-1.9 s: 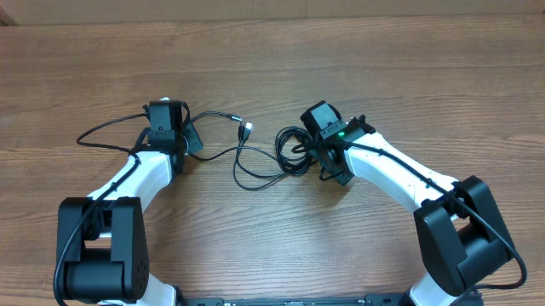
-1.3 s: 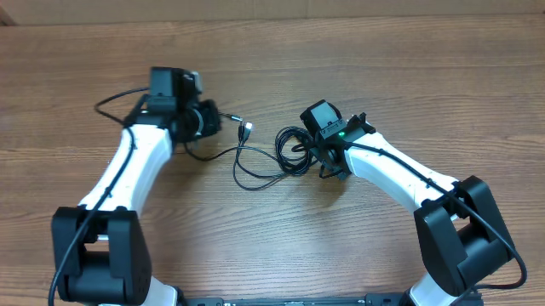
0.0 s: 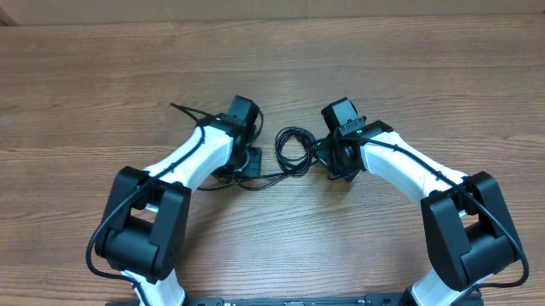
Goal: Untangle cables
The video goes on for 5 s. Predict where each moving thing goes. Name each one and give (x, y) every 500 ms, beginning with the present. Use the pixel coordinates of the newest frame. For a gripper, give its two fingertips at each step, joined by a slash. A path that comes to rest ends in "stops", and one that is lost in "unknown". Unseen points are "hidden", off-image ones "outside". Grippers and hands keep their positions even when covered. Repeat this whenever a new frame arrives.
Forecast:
tangled black cables: (268, 159) (268, 159) (268, 159) (270, 159) (272, 159) (276, 161) (280, 162) stops
robot's left gripper: (243, 173)/(244, 173) (189, 175)/(192, 175) (205, 155)/(218, 152) (262, 137)/(273, 137) (278, 137)/(287, 137) (283, 147)/(291, 147) (287, 142)/(296, 143) (294, 144)/(301, 145) stops
robot's right gripper: (329, 163)/(329, 163) (314, 168)/(314, 168) (310, 166)/(310, 166) (318, 157)/(322, 161) (305, 144)/(318, 153) (309, 145)/(319, 150) (319, 147)/(329, 153) (316, 154)/(325, 157) (319, 157)/(325, 159) (320, 156)/(323, 157) (320, 161)/(323, 162)

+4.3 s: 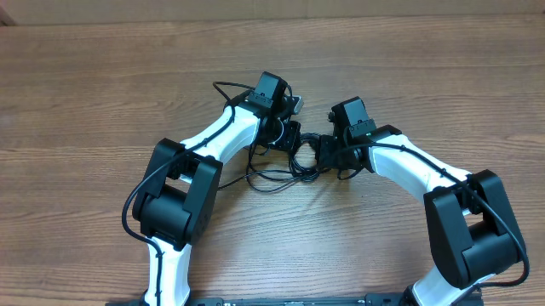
robot's left gripper: (293, 143)/(299, 144) (293, 143)/(299, 144) (293, 141)/(301, 142) (297, 141)/(297, 141) (291, 142)/(291, 142) (286, 141)/(293, 141) (285, 145)/(294, 146) (290, 148)/(290, 148) (280, 142)/(281, 142) (276, 141)/(276, 141) (276, 141)/(276, 141)
robot's right gripper: (320, 157)/(324, 158) (321, 160)/(324, 161) (317, 165)/(318, 165) (303, 162)/(303, 162) (308, 157)/(308, 157) (319, 154)/(319, 154) (320, 153)/(320, 153) (320, 152)/(320, 152) (308, 142)/(308, 142) (322, 161)/(322, 161) (316, 180)/(317, 181)

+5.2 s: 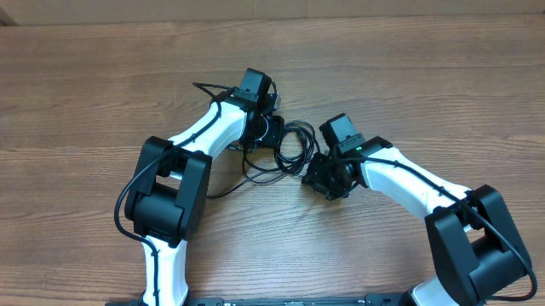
robot's right gripper: (307, 182)/(316, 188) (311, 163)/(323, 169) (306, 141)/(316, 144) (303, 147)/(309, 149) (305, 148)/(306, 148) (302, 150)/(302, 150) (304, 149)/(304, 149) (325, 168)/(325, 168) (317, 161)/(317, 161) (315, 150)/(324, 158) (317, 140)/(321, 145)

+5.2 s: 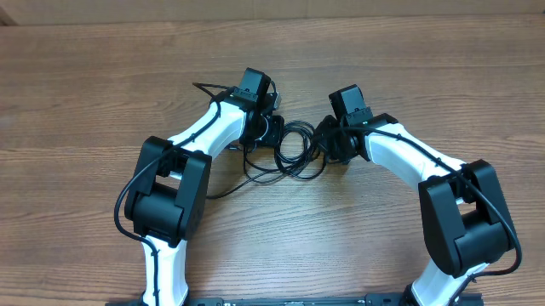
robot's right gripper: (318, 142)/(321, 145) (312, 152)/(314, 154) (316, 157)/(316, 157) (315, 183)/(315, 183) (315, 193)/(315, 193) (310, 170)/(310, 170) (319, 164)/(319, 164) (316, 166)/(316, 166) (308, 172)/(308, 172) (311, 167)/(311, 167) (311, 189)/(311, 189)

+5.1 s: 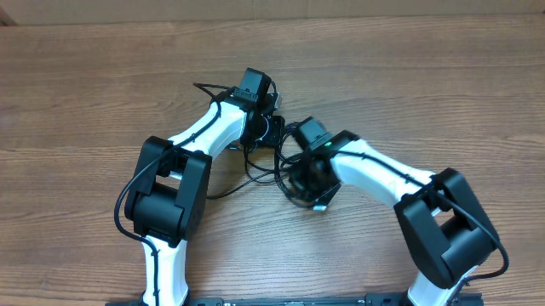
tangled black cables: (276, 162) (273, 163) (271, 162) (271, 162) (271, 162) (270, 162) (268, 162) (266, 160) (262, 155) (258, 151) (255, 148)
robot's left gripper: (278, 140)/(278, 140) (276, 141)/(277, 141) (266, 137)/(275, 137) (270, 149)/(282, 152) (279, 160)/(291, 167) (278, 168)/(289, 175) (282, 170)/(289, 174) (284, 170)/(284, 170) (280, 138)/(281, 138) (260, 124)/(260, 125) (260, 129)/(261, 129)
robot's right gripper: (302, 196)/(302, 196) (307, 203)/(307, 203) (330, 181)/(330, 181) (352, 170)/(357, 174) (368, 166)/(373, 172) (368, 166)/(373, 172) (368, 167)/(373, 173) (360, 165)/(367, 171) (328, 149)/(339, 158) (320, 146)/(330, 155) (295, 142)/(306, 151)

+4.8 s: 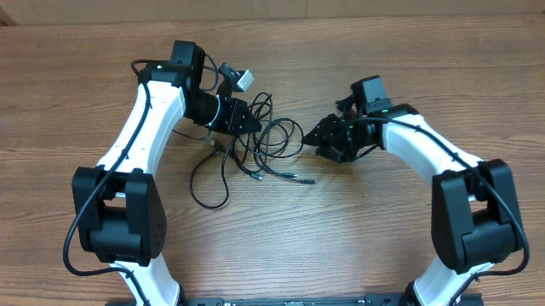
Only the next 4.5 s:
tangled black cables: (255, 148) (255, 147) (255, 149) (257, 152) (258, 156) (258, 156) (258, 156) (262, 151) (268, 142) (275, 133)
robot's left gripper: (260, 128)/(260, 128) (259, 128)/(259, 128) (259, 128)/(259, 128) (251, 126)/(264, 130) (254, 128)/(266, 132) (270, 133)/(281, 136) (284, 137)/(305, 144) (292, 144)/(304, 149) (290, 147)/(291, 147) (284, 97)/(284, 97)
robot's right gripper: (304, 143)/(315, 152) (292, 138)/(304, 148) (289, 136)/(301, 146) (289, 137)/(301, 148) (307, 147)/(325, 161) (340, 146)/(361, 164) (352, 148)/(374, 167) (352, 149)/(374, 167) (343, 146)/(365, 163) (309, 132)/(326, 147)

